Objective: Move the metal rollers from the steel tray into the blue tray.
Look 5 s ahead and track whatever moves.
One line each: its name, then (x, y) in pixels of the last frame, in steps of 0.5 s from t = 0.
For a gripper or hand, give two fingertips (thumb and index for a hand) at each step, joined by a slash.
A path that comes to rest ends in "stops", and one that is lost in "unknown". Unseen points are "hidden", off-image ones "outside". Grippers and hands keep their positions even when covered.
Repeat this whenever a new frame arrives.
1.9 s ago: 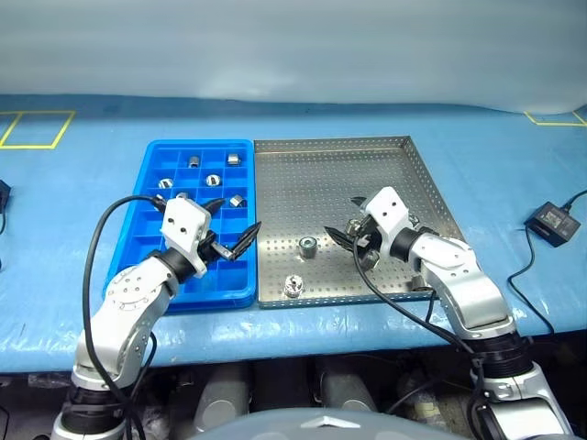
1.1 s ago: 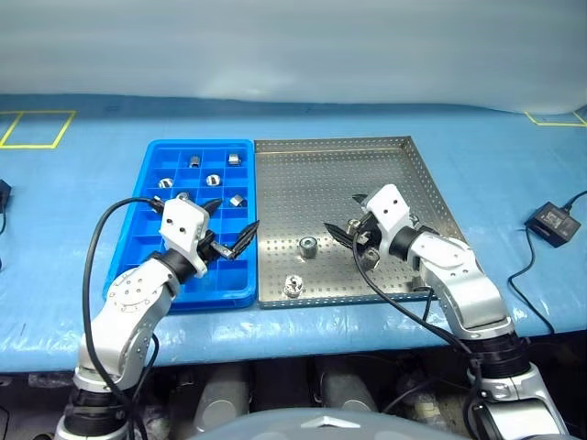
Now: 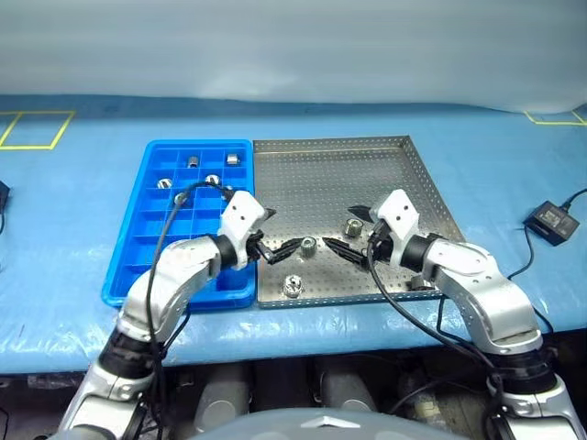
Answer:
metal roller: (308, 247) (298, 245) (293, 242) (235, 198) (200, 202) (171, 215) (155, 223) (148, 225) (146, 226) stops
metal roller: (353, 227) (343, 225) (340, 224) (342, 224) hidden hidden (352, 228) (349, 227) stops
metal roller: (368, 259) (359, 255) (356, 254) (357, 255) (363, 258) (369, 262) (367, 262) (364, 258) stops
metal roller: (420, 284) (410, 276) hidden hidden hidden hidden (419, 284) (416, 281) hidden hidden hidden
metal roller: hidden hidden (393, 213) (395, 214) (402, 218) (410, 222) (409, 221) (404, 218) (402, 217) (402, 217) hidden
left gripper: (276, 212)/(304, 239) (290, 232)/(310, 248) (289, 235)/(303, 249) (232, 193)/(251, 202) (198, 197)/(216, 202) (169, 209)/(185, 209) (208, 197)/(233, 204) (275, 253)/(291, 280) (280, 264)/(295, 285) (281, 266)/(294, 286) (292, 273)/(298, 289)
right gripper: (348, 209)/(322, 237) (354, 209)/(326, 238) (351, 222)/(323, 249) (338, 221)/(313, 250) (334, 215)/(308, 245) (331, 209)/(306, 239) (340, 210)/(314, 239) (348, 220)/(324, 250) (354, 221)/(329, 250) (354, 220)/(328, 248) (354, 218)/(326, 244)

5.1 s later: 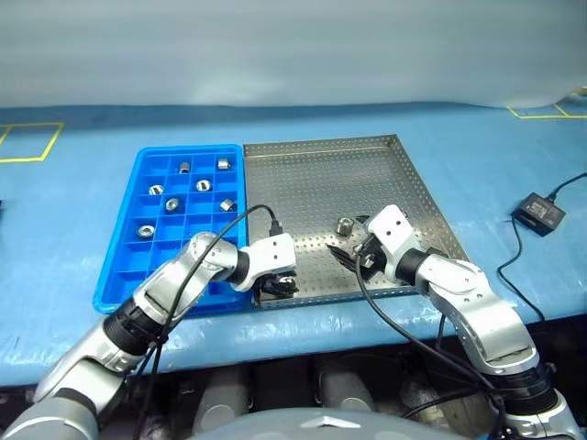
metal roller: (146, 231) (140, 233) hidden (160, 222) (162, 220) (161, 220) (155, 224) (133, 236) (113, 248) (105, 254) (101, 257)
metal roller: (286, 285) (283, 280) (242, 220) (157, 248) (134, 269) (147, 275) (140, 278) (121, 293) (105, 309) (98, 315) (94, 319)
metal roller: (345, 226) (341, 225) (338, 225) hidden hidden hidden (353, 229) (337, 224) (323, 220) (317, 217) (287, 182)
metal roller: (360, 256) (358, 255) hidden hidden hidden (371, 264) (368, 261) (353, 254) (338, 249) (332, 247) (329, 247)
metal roller: hidden hidden hidden hidden hidden hidden (420, 285) (405, 273) (392, 263) (385, 259) hidden
metal roller: hidden hidden (391, 214) (413, 224) (415, 225) (417, 226) hidden (383, 211) (370, 206) (362, 204) (360, 203)
left gripper: (293, 274)/(299, 290) (295, 265)/(298, 272) (247, 202)/(252, 208) (153, 232)/(163, 237) (128, 254)/(138, 260) (171, 223)/(193, 227) (285, 199)/(302, 209) (318, 200)/(331, 211) (325, 210)/(333, 216) (324, 210)/(331, 214) (284, 170)/(297, 178)
right gripper: (354, 218)/(326, 244) (356, 216)/(328, 242) (326, 220)/(300, 251) (299, 221)/(278, 255) (305, 220)/(283, 254) (328, 206)/(307, 231) (360, 199)/(346, 206) (377, 218)/(358, 217) (378, 223)/(356, 219) (372, 227)/(349, 220) (356, 234)/(328, 234)
hand on the right: outside outside outside outside outside outside outside (575, 269)/(581, 286) (557, 253)/(565, 274) (545, 245)/(552, 267) (543, 241)/(548, 265)

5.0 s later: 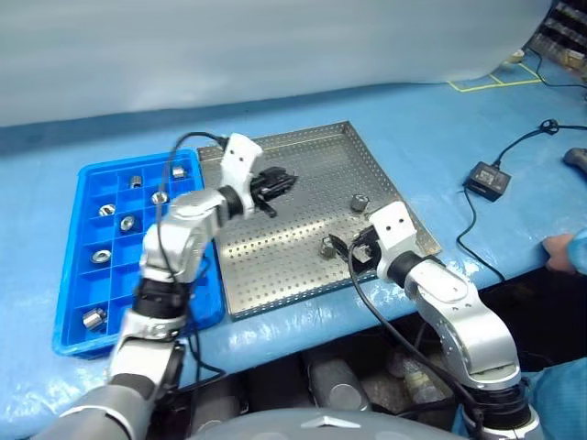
metal roller: (101, 257) hidden hidden (160, 221) (152, 225) (149, 227) (145, 228) (153, 224) (166, 218) stops
metal roller: (94, 319) (138, 280) hidden hidden (138, 280) (134, 282) (130, 284) hidden hidden hidden hidden
metal roller: (287, 182) (175, 212) hidden hidden (180, 248) (176, 250) (172, 251) (180, 248) (191, 243) stops
metal roller: (329, 247) hidden hidden (370, 263) (367, 258) (363, 250) (358, 242) (282, 222) (214, 213) (216, 220) hidden
metal roller: (360, 203) (406, 220) (413, 223) (413, 224) (407, 220) (403, 218) (399, 216) (407, 222) (420, 228) stops
left gripper: (284, 170)/(297, 178) (171, 201)/(184, 206) (191, 210)/(209, 218) (232, 204)/(257, 215) (269, 225)/(290, 243) (268, 229)/(288, 248) (261, 232)/(281, 251) (217, 233)/(241, 246) (184, 238)/(212, 246) (192, 236)/(218, 245) (251, 202)/(274, 215)
right gripper: (356, 234)/(328, 234) (316, 213)/(288, 239) (321, 219)/(295, 237) (328, 229)/(305, 236) (360, 234)/(343, 245) (360, 233)/(345, 245) (356, 227)/(344, 240) (281, 210)/(267, 223) (215, 203)/(200, 223) (208, 187)/(193, 214) (353, 202)/(338, 209)

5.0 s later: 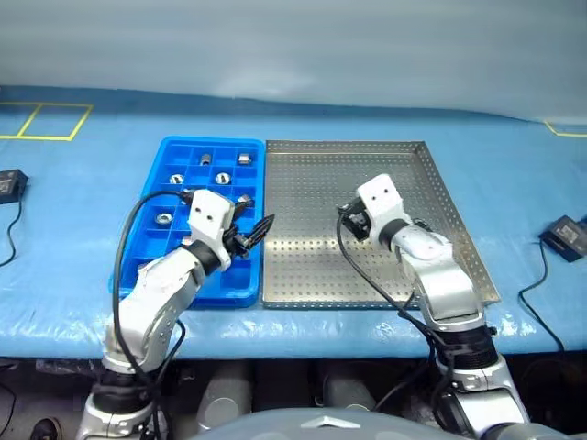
metal roller: (163, 219) (147, 227) (136, 233) (132, 236) (127, 240) (126, 240) (130, 237) (139, 231) (151, 224) (159, 219) (155, 221)
metal roller: hidden (132, 281) (123, 289) (120, 292) (116, 297) (116, 298) (119, 295) (122, 291) hidden hidden hidden
metal roller: (188, 243) (173, 250) (164, 255) (161, 258) (157, 261) (156, 261) (160, 259) (167, 253) (178, 247) stops
metal roller: hidden (200, 225) (191, 227) (187, 230) (183, 232) (182, 232) (186, 231) (194, 226) (204, 222) (211, 219) hidden
metal roller: hidden (416, 281) (408, 274) (406, 272) (396, 269) (387, 260) (375, 241) (320, 222) (251, 247) (202, 276) (202, 278)
metal roller: (420, 227) hidden (390, 214) (387, 212) (382, 210) (381, 209) (385, 210) hidden hidden (412, 222) hidden
left gripper: (251, 202)/(274, 215) (305, 218)/(325, 240) (305, 221)/(325, 241) (305, 222)/(325, 240) (307, 233)/(328, 250) (304, 235)/(325, 251) (294, 230)/(315, 245) (251, 221)/(273, 234) (193, 233)/(218, 241) (150, 238)/(176, 243) (210, 219)/(236, 228)
right gripper: (353, 202)/(338, 209) (387, 222)/(376, 232) (401, 213)/(388, 218) (421, 247)/(406, 254) (407, 256)/(396, 264) (387, 254)/(379, 264) (373, 235)/(365, 242) (317, 216)/(309, 222) (250, 239)/(241, 249) (202, 258)/(193, 280) (293, 223)/(281, 236)
hand on the right: outside outside outside outside outside outside outside outside outside (537, 240)/(523, 229) (351, 226)/(339, 218)

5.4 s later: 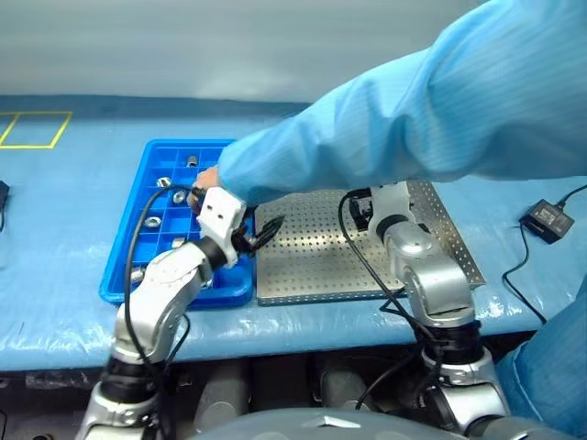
metal roller: hidden (244, 202) (314, 245) (312, 242) (305, 245) (307, 230) (308, 224) (300, 217) (277, 207) (271, 204) (271, 202)
metal roller: hidden hidden hidden hidden (367, 218) (327, 235) (312, 242) (307, 236) (287, 227) (282, 225) (282, 224)
left gripper: (258, 203)/(284, 216) (286, 208)/(308, 227) (283, 213)/(305, 232) (277, 215)/(298, 233) (261, 213)/(283, 230) (231, 213)/(254, 229) (218, 215)/(242, 229) (225, 206)/(251, 220) (249, 183)/(273, 194) (255, 190)/(274, 192) (262, 197)/(276, 197)
right gripper: (366, 195)/(351, 202) (424, 213)/(371, 211) (419, 213)/(372, 211) (410, 216)/(374, 214) (376, 213)/(360, 219) (332, 224)/(313, 237) (316, 228)/(297, 244) (313, 224)/(295, 241) (297, 221)/(273, 240) (293, 219)/(267, 238) (293, 218)/(268, 237)
hand on the right: (202, 214)/(193, 209) (257, 172)/(249, 165) (375, 121)/(374, 115) (390, 183)/(379, 174) (330, 193)/(324, 188) (456, 229)/(461, 236) (529, 271)/(538, 282) (544, 289)/(553, 300) (538, 285)/(548, 296) stops

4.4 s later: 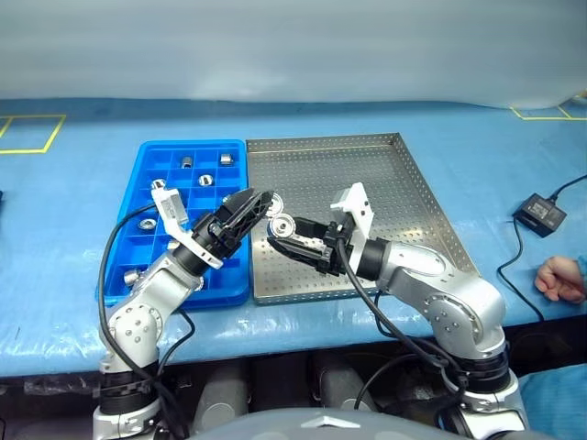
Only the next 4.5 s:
metal roller: (271, 204) (271, 202) (270, 202) (256, 205) (222, 202) (223, 206) (206, 216) (204, 221) (207, 221) (211, 219)
metal roller: (282, 225) (282, 224) (286, 220) (325, 189) (300, 197) (285, 211) (285, 209) (271, 225) (251, 231) (230, 233)
left gripper: (253, 189)/(273, 192) (260, 195)/(276, 196) (262, 199)/(276, 199) (250, 203)/(263, 202) (217, 199)/(230, 200) (220, 200)/(231, 202) (195, 205)/(215, 207) (193, 189)/(218, 198) (192, 202)/(215, 213) (188, 225)/(210, 236)
right gripper: (293, 219)/(267, 238) (293, 218)/(268, 237) (295, 210)/(274, 232) (334, 178)/(318, 199) (310, 187)/(290, 208) (293, 201)/(273, 223) (293, 199)/(273, 221) (280, 217)/(260, 238) (262, 223)/(242, 244) (242, 225)/(223, 246)

